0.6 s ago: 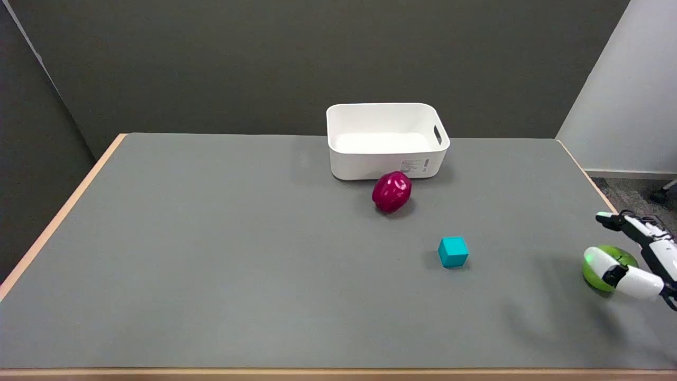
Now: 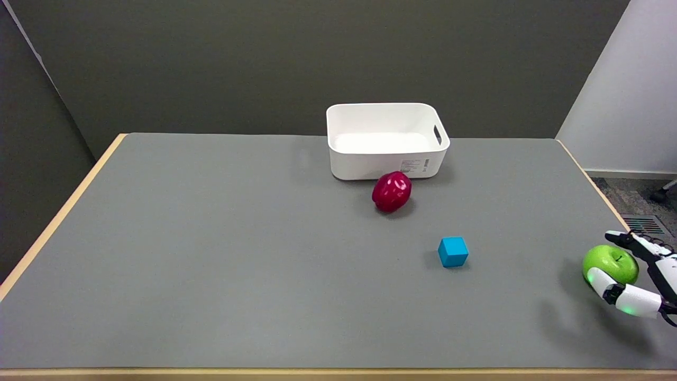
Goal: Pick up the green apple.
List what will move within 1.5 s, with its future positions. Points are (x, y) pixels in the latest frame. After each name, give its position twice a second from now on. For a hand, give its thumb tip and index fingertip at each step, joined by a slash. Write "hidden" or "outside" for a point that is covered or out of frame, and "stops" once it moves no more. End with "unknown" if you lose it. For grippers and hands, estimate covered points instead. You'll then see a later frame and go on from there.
green apple: (610, 267) (610, 267) (604, 259) (596, 250)
white and black robot hand: (591, 272)/(607, 235) (591, 272)/(603, 231) (577, 267)/(595, 227) (560, 261)/(586, 223)

